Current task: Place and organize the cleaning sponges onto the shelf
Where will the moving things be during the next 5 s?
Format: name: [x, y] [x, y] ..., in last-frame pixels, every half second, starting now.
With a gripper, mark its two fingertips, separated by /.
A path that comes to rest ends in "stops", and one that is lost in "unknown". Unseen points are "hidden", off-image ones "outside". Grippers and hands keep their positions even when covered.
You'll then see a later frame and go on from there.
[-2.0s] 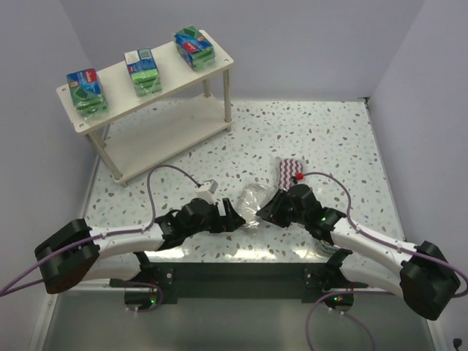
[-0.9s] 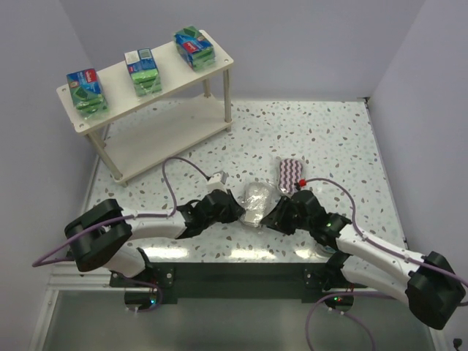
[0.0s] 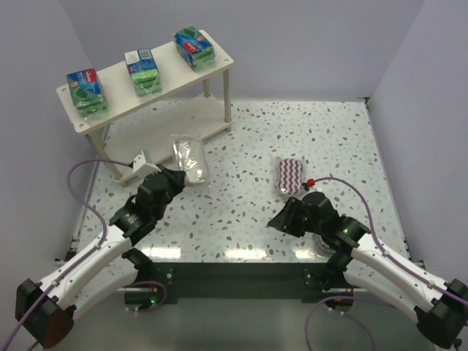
silver sponge in clear wrap: [191, 159] [149, 144] [144, 146] [145, 149] [145, 149] [145, 149] [143, 148] [136, 147] stops
robot's left gripper: [182, 172]/[182, 172] [143, 157]/[143, 157] [139, 156]/[139, 156] [137, 161]/[140, 156] [132, 161]/[139, 149] [167, 166]/[167, 166] [177, 171]/[177, 171] [164, 165]/[164, 165] [155, 165]/[155, 165] [166, 168]/[167, 167] [197, 199]/[215, 195]
robot's right gripper: [269, 223]/[276, 227] [269, 224]/[276, 227] [268, 224]/[276, 227] [268, 224]/[276, 228] [267, 224]/[276, 227] [267, 223]/[275, 226] [267, 224]/[275, 227] [268, 225]/[276, 228] [268, 225]/[276, 228] [270, 221]/[286, 226] [293, 188]/[313, 197]

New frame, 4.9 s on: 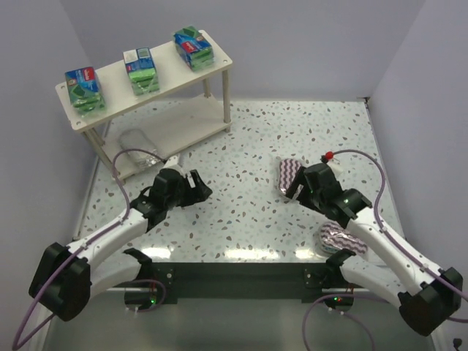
purple zigzag sponge pack: [290, 175] [289, 177] [286, 179] [277, 196] [270, 210] [269, 213] [268, 213] [246, 182] [200, 140] [182, 130] [172, 128]
robot's left gripper: [193, 194]/[210, 190] [206, 205]/[223, 202] [205, 208]/[221, 204] [217, 211]/[234, 206] [242, 213]/[256, 209] [250, 219]/[258, 217] [254, 216]/[254, 216] [230, 191]/[230, 191] [189, 152]/[189, 152] [174, 142]/[174, 142] [165, 139]/[165, 139]
robot's right gripper: [288, 191]/[310, 200] [296, 172]/[314, 179] [290, 176]/[301, 180] [283, 198]/[288, 203] [276, 215]/[280, 220] [274, 218]/[279, 224] [272, 209]/[285, 223] [277, 206]/[293, 219] [278, 209]/[296, 220] stops

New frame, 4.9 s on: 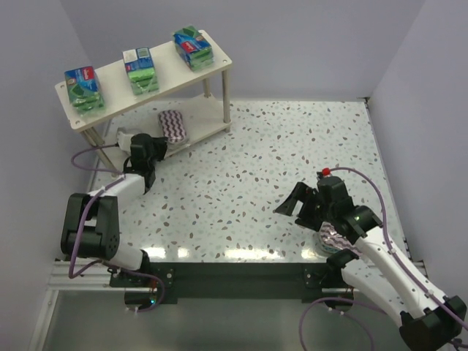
purple zigzag sponge pack: [341, 239] [341, 239] [341, 239] [341, 239] [341, 239] [341, 239] [340, 238] [321, 224] [263, 201] [255, 197] [255, 195]
robot's left gripper: [165, 138]/[165, 138] [160, 145]/[160, 145] [159, 149]/[161, 139] [164, 150]/[167, 133] [212, 175]/[221, 164] [237, 214]/[248, 213] [233, 219]/[244, 217] [224, 219]/[238, 217] [216, 218]/[232, 215] [215, 208]/[233, 205] [222, 188]/[236, 188]
robot's right gripper: [277, 210]/[295, 220] [275, 209]/[294, 219] [275, 209]/[294, 219] [277, 210]/[297, 220] [313, 202]/[338, 217] [319, 222]/[341, 239] [320, 227]/[339, 240] [304, 222]/[323, 227] [243, 200]/[262, 199] [247, 194]/[268, 191] [266, 207]/[288, 206]

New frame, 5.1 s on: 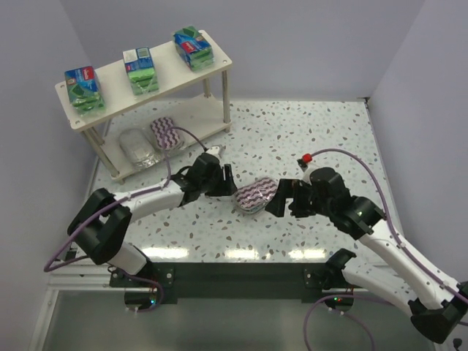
purple zigzag sponge pack: [255, 195] [261, 195] [261, 196] [244, 174] [214, 137] [203, 117] [203, 112] [199, 114] stops
robot's left gripper: [223, 189]/[236, 189] [235, 193]/[245, 195] [242, 197]/[242, 197] [232, 175]/[232, 175] [205, 147]/[205, 147] [195, 128]/[195, 128] [198, 119]/[198, 119] [192, 125]/[192, 125] [189, 129]/[196, 111] [208, 153]/[222, 142] [199, 174]/[217, 176]
robot's right gripper: [267, 207]/[289, 206] [269, 211]/[291, 210] [269, 211]/[292, 211] [272, 213]/[295, 212] [274, 213]/[297, 212] [276, 214]/[299, 214] [275, 214]/[298, 214] [273, 216]/[296, 215] [273, 215]/[296, 215] [275, 213]/[298, 213] [281, 209]/[303, 209]

